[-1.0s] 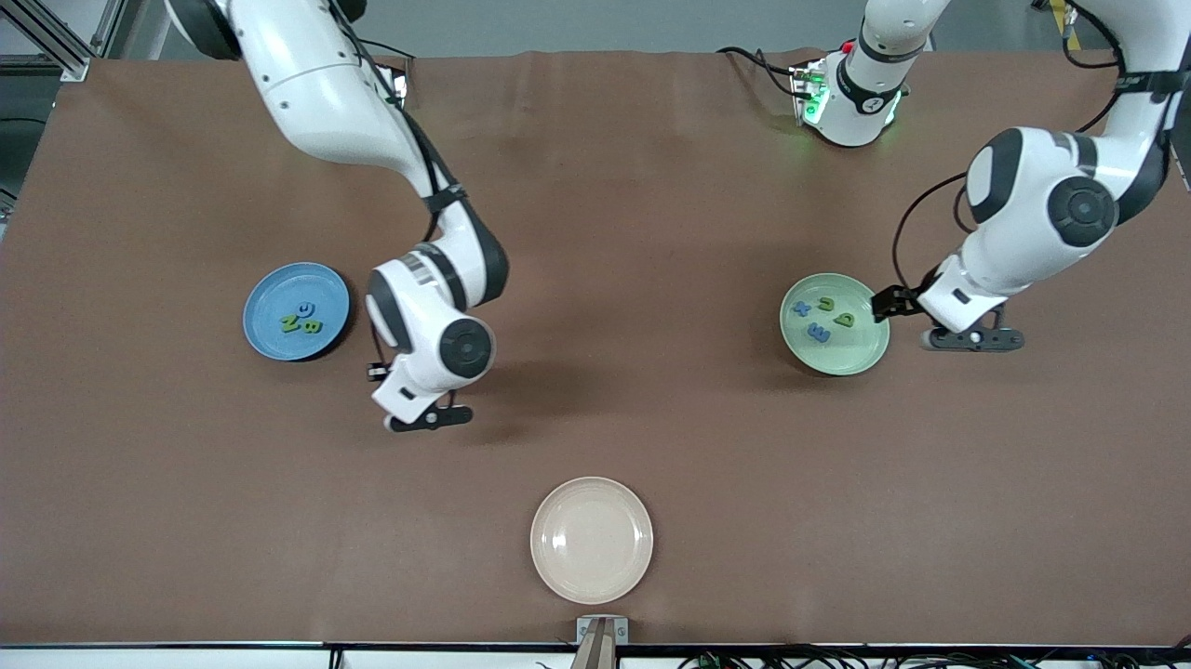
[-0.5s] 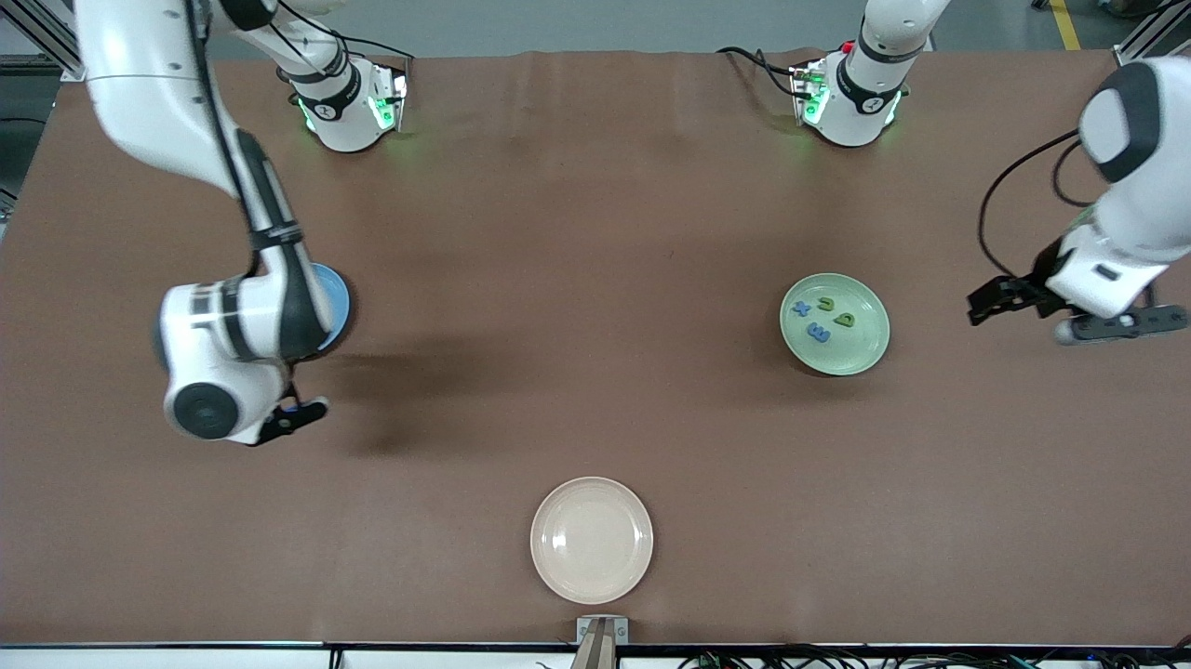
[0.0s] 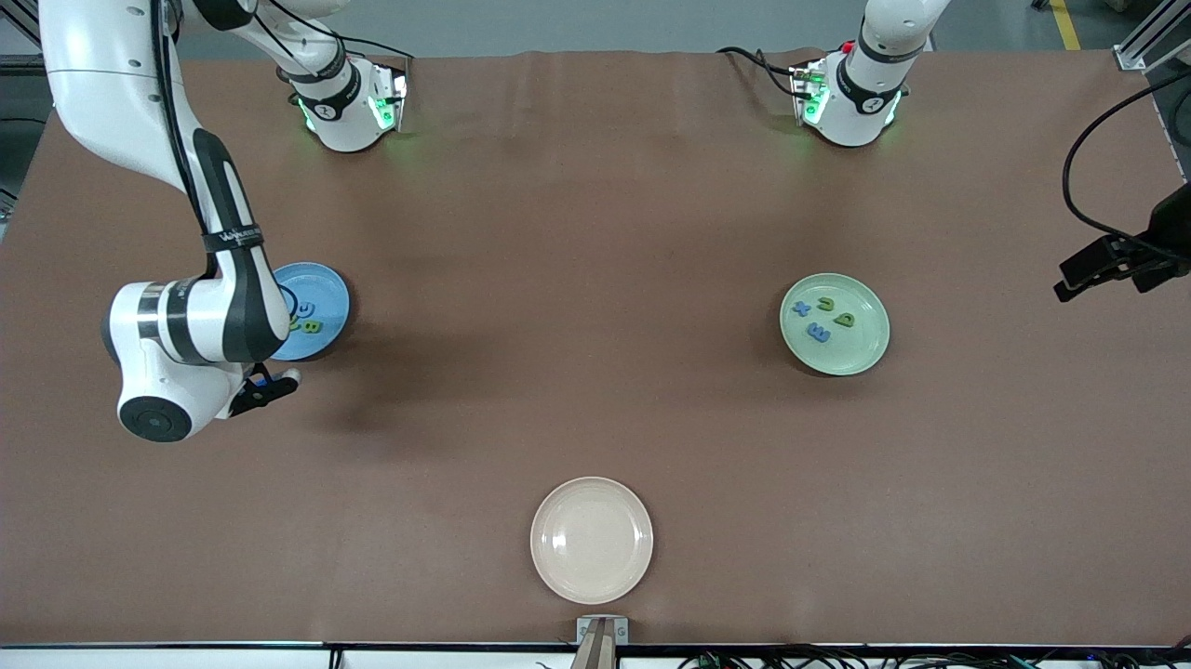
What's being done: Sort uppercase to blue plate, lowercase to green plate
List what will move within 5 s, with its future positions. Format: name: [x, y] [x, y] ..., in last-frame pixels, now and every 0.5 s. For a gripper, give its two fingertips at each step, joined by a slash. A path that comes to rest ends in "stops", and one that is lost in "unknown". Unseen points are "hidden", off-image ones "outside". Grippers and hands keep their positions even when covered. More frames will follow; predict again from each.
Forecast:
robot's left gripper: [1063, 295]/[1135, 286] [1091, 277]/[1169, 267] [1076, 273]/[1156, 265] [1054, 278]/[1132, 273] [1054, 279]/[1132, 273] [1047, 275]/[1125, 269] [1041, 261]/[1117, 256] [1045, 259]/[1121, 253] [1053, 255]/[1130, 249] stops
robot's right gripper: [258, 310]/[276, 302] [248, 277]/[268, 272] [238, 265]/[259, 261] [211, 271]/[263, 263] [195, 297]/[251, 288] [130, 357]/[199, 346] [36, 353]/[118, 346] [6, 345]/[87, 342] [49, 330]/[127, 325] [45, 304]/[123, 305] [54, 284]/[130, 284]

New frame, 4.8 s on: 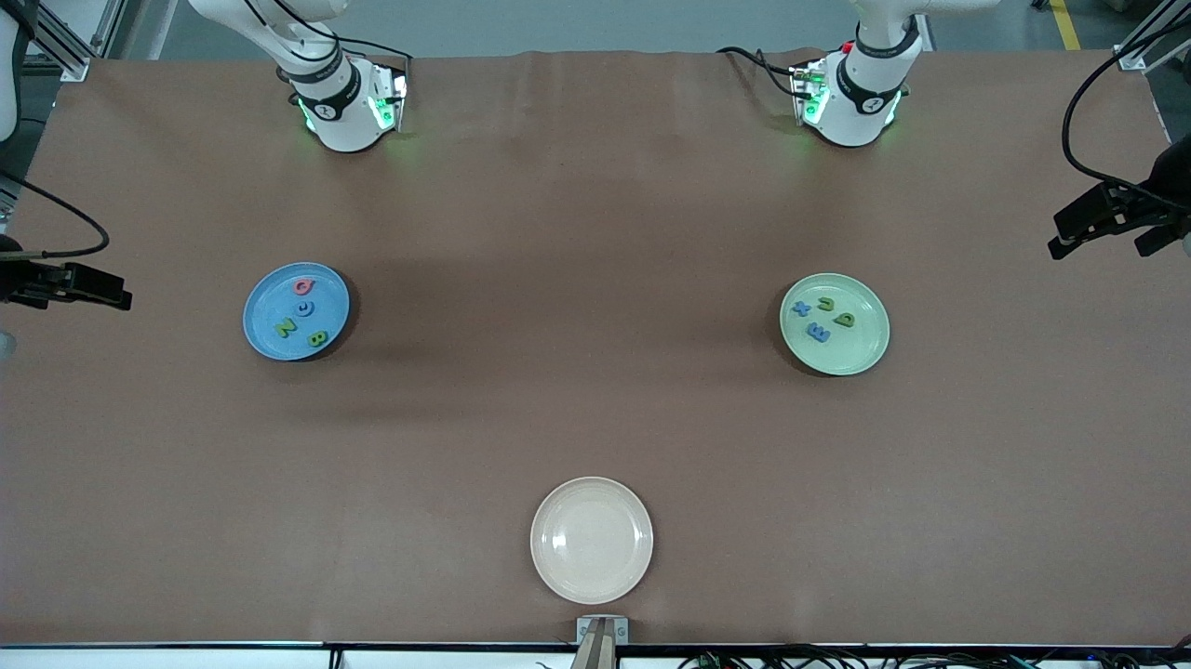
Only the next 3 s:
robot's right gripper: [52, 300]/[128, 301] [56, 270]/[133, 269] [33, 264]/[111, 265] [35, 261]/[112, 262] [36, 244]/[115, 243] [37, 244]/[115, 244] [45, 239]/[121, 239]

